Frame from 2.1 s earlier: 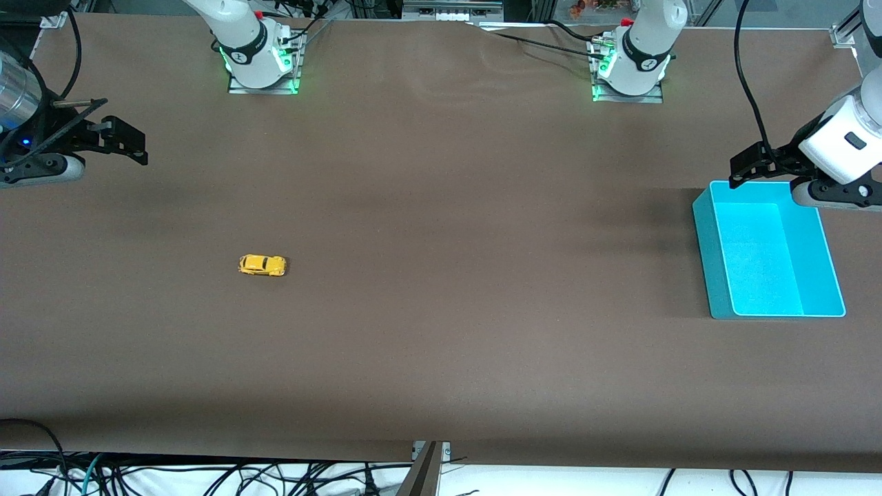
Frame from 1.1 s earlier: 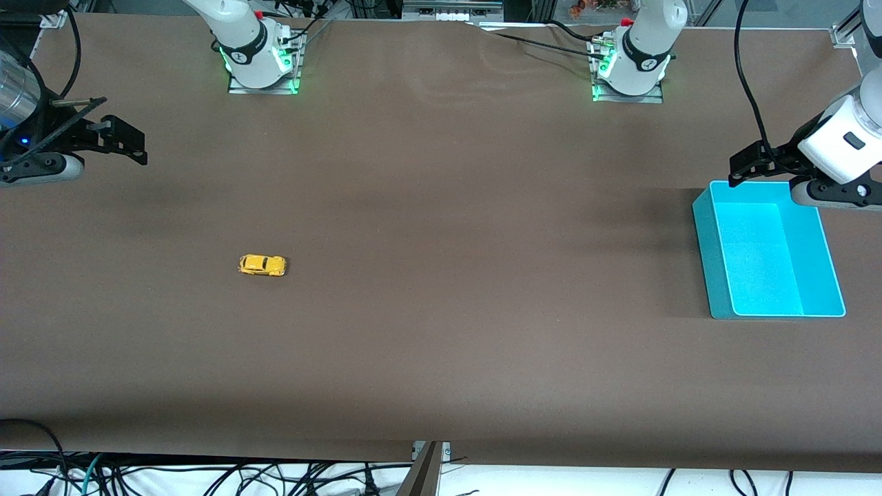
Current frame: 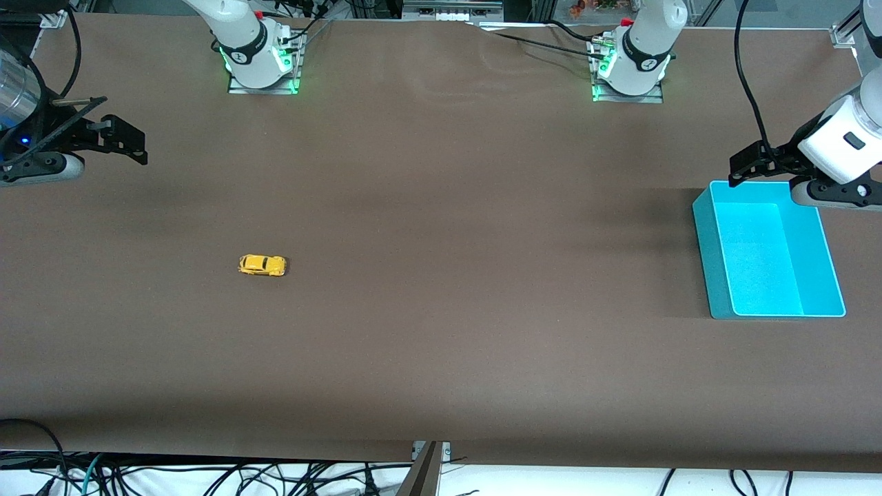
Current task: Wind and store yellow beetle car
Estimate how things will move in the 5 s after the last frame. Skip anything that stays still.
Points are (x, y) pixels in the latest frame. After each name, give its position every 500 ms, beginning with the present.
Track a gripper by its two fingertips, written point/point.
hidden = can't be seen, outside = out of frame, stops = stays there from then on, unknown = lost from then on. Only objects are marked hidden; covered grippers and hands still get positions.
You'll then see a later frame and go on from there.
robot's right gripper: (85, 166)/(143, 159) (85, 166)/(143, 159) (85, 166)/(143, 159) (90, 166)/(147, 159) (164, 190)/(212, 169) (235, 230)/(260, 195) (248, 254)/(260, 219) (251, 265)/(262, 231) (252, 274)/(262, 240) (259, 274)/(265, 252) (260, 272)/(264, 256)

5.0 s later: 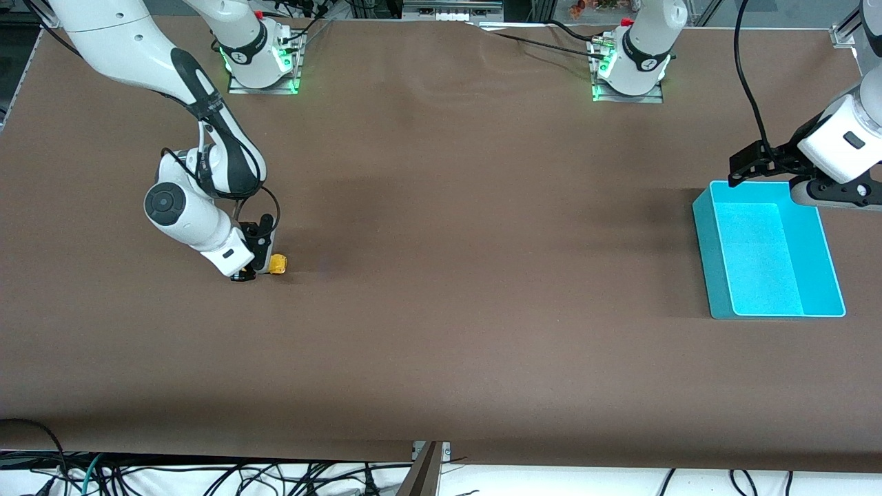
yellow beetle toy car: (263, 263) (260, 263) (247, 263) (224, 264) (202, 263) (210, 263) (266, 261) (417, 257) (599, 250) (667, 247) (666, 247)
robot's left gripper: (733, 181)/(787, 186) (733, 181)/(787, 186) (733, 181)/(787, 186) (733, 181)/(787, 186) (733, 181)/(787, 186) (733, 181)/(787, 186) (733, 181)/(787, 186) (733, 181)/(787, 186) (733, 181)/(787, 186) (721, 186)/(774, 192) (651, 194)/(693, 218)
robot's right gripper: (260, 272)/(264, 256) (257, 272)/(259, 256) (244, 273)/(246, 257) (219, 274)/(221, 258) (194, 273)/(197, 257) (187, 273)/(190, 256) (187, 288)/(192, 251) (180, 289)/(194, 249) (143, 258)/(181, 223) (126, 203)/(179, 187) (130, 170)/(183, 165)

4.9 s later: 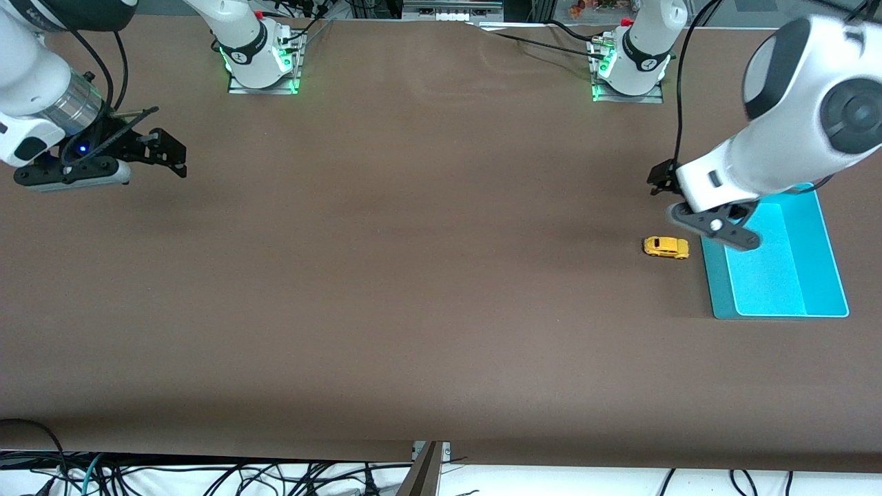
yellow beetle toy car: (666, 247) hidden (666, 247) (666, 247) (666, 247) (667, 249) (683, 244) (757, 243) (761, 251) (751, 256) (750, 257)
robot's left gripper: (655, 190)/(701, 211) (641, 208)/(668, 241) (662, 222)/(675, 257) (669, 224)/(675, 259) (666, 233)/(668, 264) (667, 245)/(669, 261) (683, 235)/(685, 254) (772, 229)/(774, 249) (760, 247)/(762, 264) (755, 244)/(759, 273) (782, 225)/(787, 265)
robot's right gripper: (129, 178)/(182, 172) (131, 150)/(183, 149) (133, 146)/(184, 146) (129, 146)/(181, 145) (113, 140)/(167, 140) (112, 140)/(166, 140) (112, 140)/(166, 140) (105, 138)/(159, 140) stops

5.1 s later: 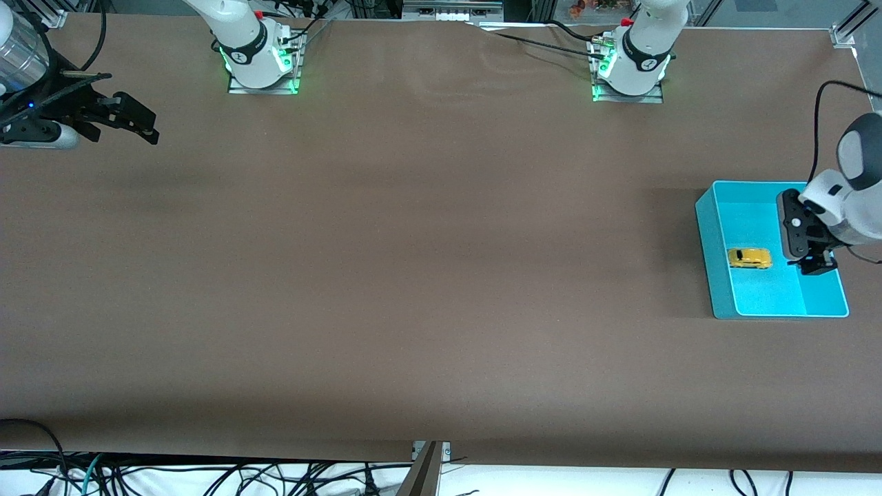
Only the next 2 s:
robot's left gripper: (786, 219)/(792, 260) (769, 204)/(787, 249) (720, 199)/(756, 239) (695, 195)/(745, 219) (735, 194)/(790, 195)

